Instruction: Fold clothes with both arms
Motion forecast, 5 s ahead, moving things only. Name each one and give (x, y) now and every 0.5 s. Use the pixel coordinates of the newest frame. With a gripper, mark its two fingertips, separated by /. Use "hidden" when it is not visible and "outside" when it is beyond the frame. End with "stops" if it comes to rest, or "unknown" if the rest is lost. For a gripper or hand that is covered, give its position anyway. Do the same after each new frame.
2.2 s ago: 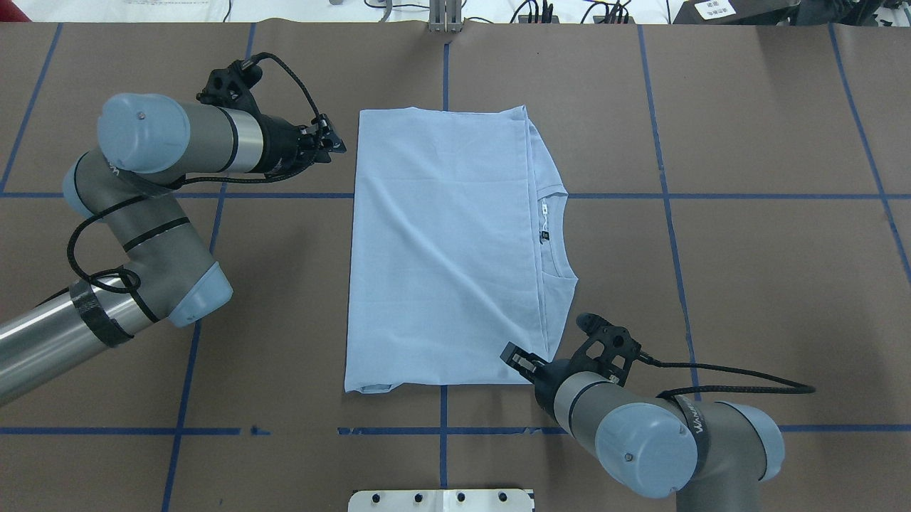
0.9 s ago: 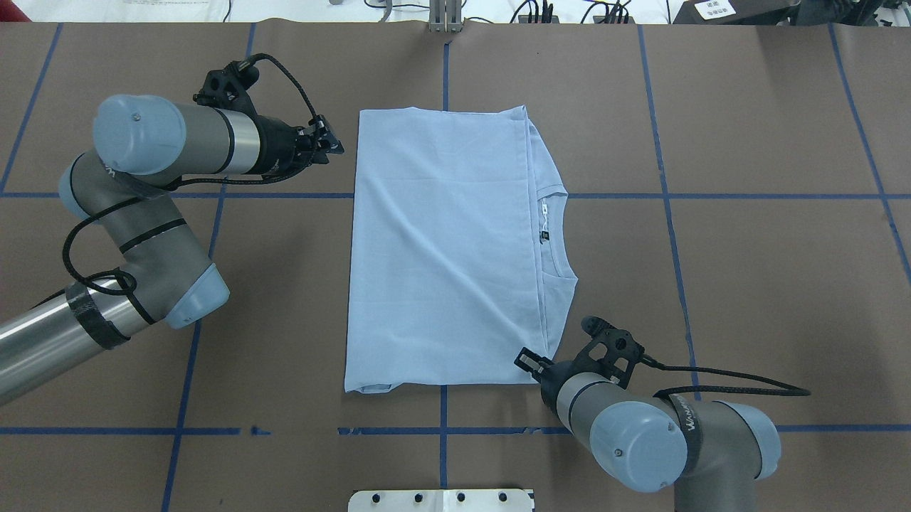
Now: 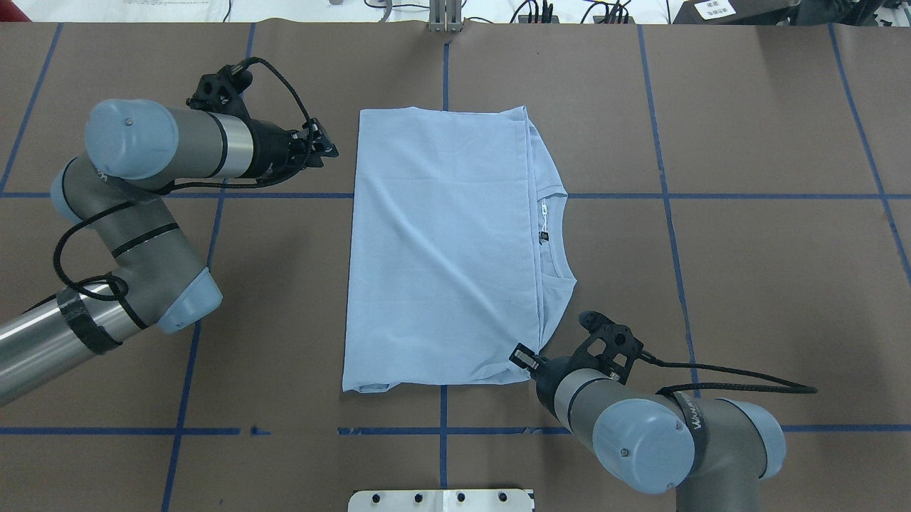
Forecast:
light blue T-shirt: (453, 247) (453, 247) (453, 247) (453, 247) (453, 247) (453, 247) (454, 250) (456, 260) (462, 323) (463, 303) (464, 280)
robot's left gripper: (319, 164)/(333, 153) (328, 259)/(344, 244) (344, 365)/(363, 347) (343, 392)/(364, 373) (346, 397)/(367, 379) (345, 397)/(365, 381) (362, 388)/(363, 387) (361, 383)/(361, 383) (367, 438)/(368, 437) (371, 345)/(371, 345) (363, 261)/(363, 260)
robot's right gripper: (527, 358)/(529, 359) (533, 358)/(535, 359) (534, 359)/(536, 360) (534, 359)/(536, 360) (535, 360)/(536, 361) (535, 360)/(537, 361) (535, 360)/(537, 361) (533, 370)/(535, 371) (551, 423)/(552, 424) (545, 342)/(547, 343) (529, 257)/(531, 259)

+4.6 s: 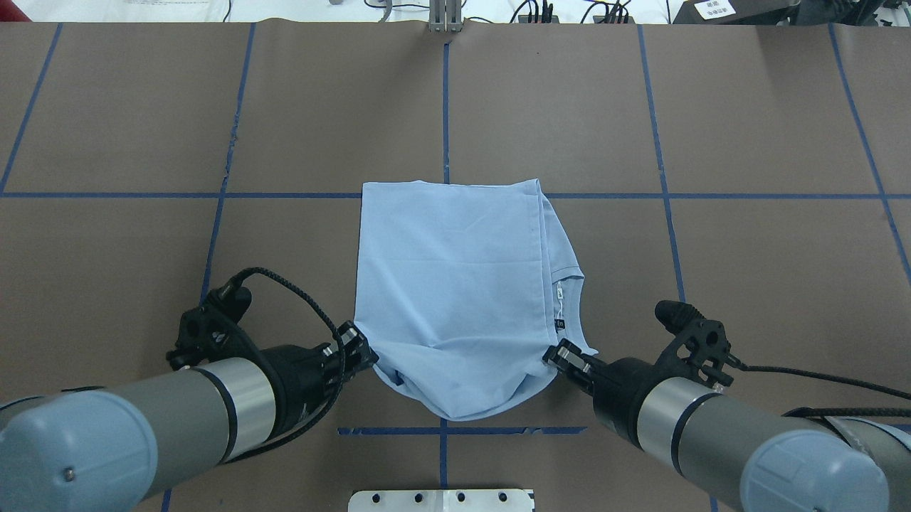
light blue T-shirt: (463, 296) (465, 274) (463, 257) (461, 246) stops
robot's left gripper: (367, 315)/(368, 315) (365, 250)/(366, 249) (364, 203)/(365, 202) (344, 142)/(351, 137) (304, 126)/(322, 117) (122, 118)/(142, 119) outside outside outside outside outside
robot's right gripper: (540, 316)/(541, 318) (528, 243)/(529, 244) (523, 207)/(524, 209) (526, 151)/(539, 160) (577, 105)/(618, 131) (749, 95)/(796, 108) (910, 119)/outside outside outside outside outside

